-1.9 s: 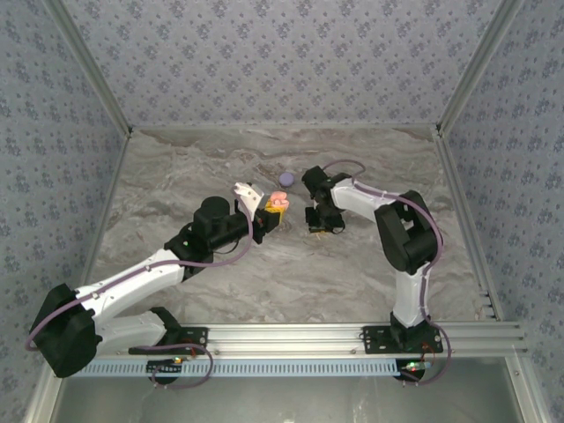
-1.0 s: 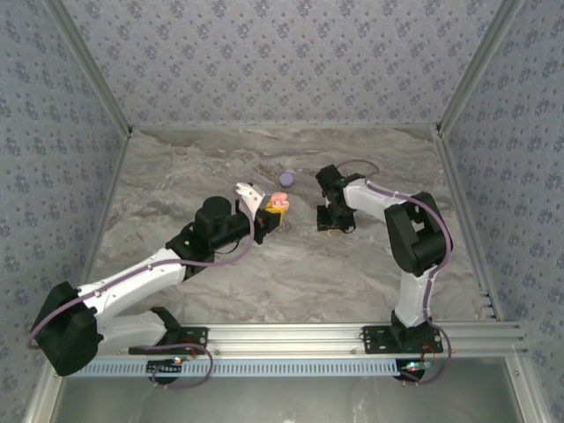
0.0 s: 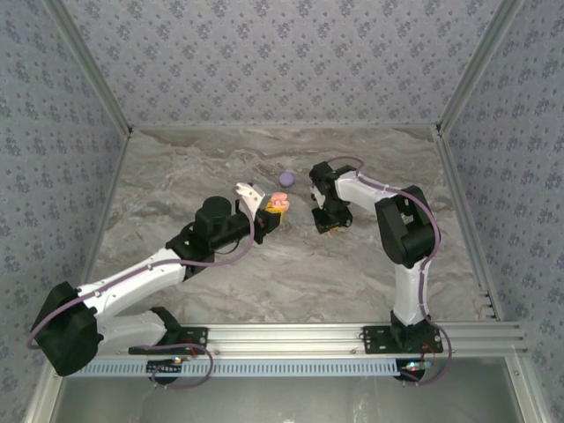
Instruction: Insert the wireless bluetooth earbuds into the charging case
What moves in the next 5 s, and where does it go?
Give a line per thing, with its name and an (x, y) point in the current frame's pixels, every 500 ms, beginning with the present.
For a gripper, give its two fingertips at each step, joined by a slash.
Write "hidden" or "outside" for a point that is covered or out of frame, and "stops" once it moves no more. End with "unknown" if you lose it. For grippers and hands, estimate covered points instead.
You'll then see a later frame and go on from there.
pink charging case: (279, 202) (280, 203) (281, 203) (284, 201) (288, 197) (292, 194) stops
pink earbud: (329, 233) hidden hidden hidden hidden (299, 183) (295, 185) (293, 186) (292, 187) stops
robot's left gripper: (278, 206)/(282, 210) (278, 206)/(282, 210) (280, 208)/(284, 211) (283, 206)/(287, 209) (284, 203)/(288, 206) (291, 199)/(295, 201) (294, 194)/(298, 196) stops
robot's right gripper: (324, 231)/(332, 229) (327, 230)/(332, 229) (327, 226)/(331, 226) (317, 207)/(321, 207) (311, 189)/(314, 189) (302, 178)/(305, 178) (296, 179)/(299, 179) (294, 180)/(298, 179) (295, 182)/(298, 181) (294, 186)/(298, 184) (295, 184)/(305, 181)

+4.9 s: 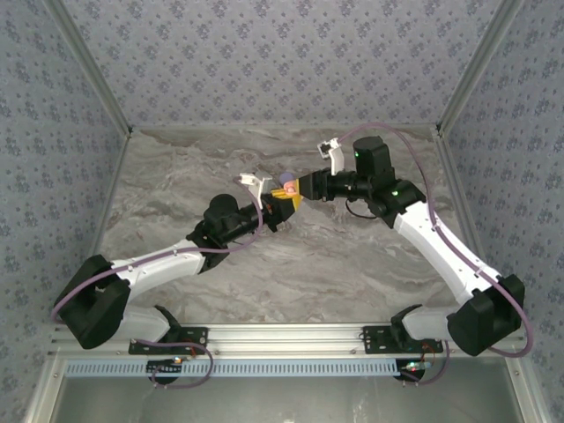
pink charging case: (293, 189) (293, 199) (298, 208) (299, 210) (298, 211) (292, 207) (279, 202) (272, 200) (278, 203) (285, 206) (287, 208)
pink earbud: (291, 189) (291, 198) (295, 208) (296, 211) (295, 211) hidden hidden hidden hidden hidden hidden
robot's left gripper: (295, 194)/(298, 196) (293, 204)/(296, 207) (298, 214)/(300, 218) (299, 216)/(301, 220) (297, 215)/(299, 219) (291, 210)/(294, 213) (282, 207)/(286, 209) (265, 207)/(270, 207) (278, 209)/(282, 208) (284, 209)/(289, 207) (277, 209)/(291, 206)
robot's right gripper: (294, 184)/(302, 181) (308, 182)/(319, 179) (310, 193)/(315, 192) (303, 198)/(307, 198) (300, 200)/(304, 199) (298, 205)/(302, 203) (307, 201)/(313, 199) (324, 198)/(332, 198) (327, 201)/(335, 201) (328, 202)/(337, 202) (332, 204)/(342, 204)

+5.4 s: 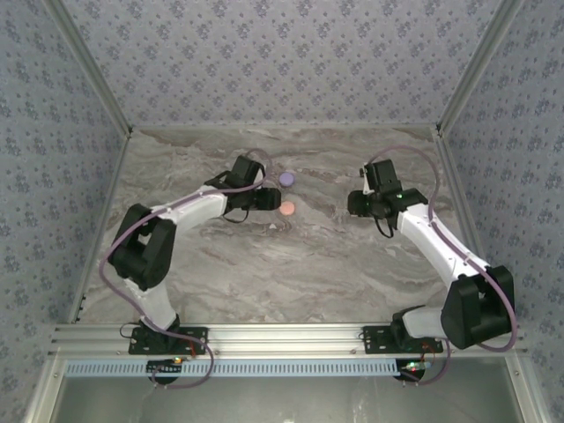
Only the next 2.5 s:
robot's left gripper: (260, 201)/(277, 201) (213, 196)/(233, 198) (170, 204)/(191, 204) (158, 210)/(184, 208) (164, 207)/(190, 206) (167, 206)/(193, 205)
robot's right gripper: (353, 203)/(365, 203) (388, 201)/(401, 203) (401, 202)/(416, 207) (397, 201)/(415, 207) (387, 204)/(407, 207) (388, 200)/(408, 202)

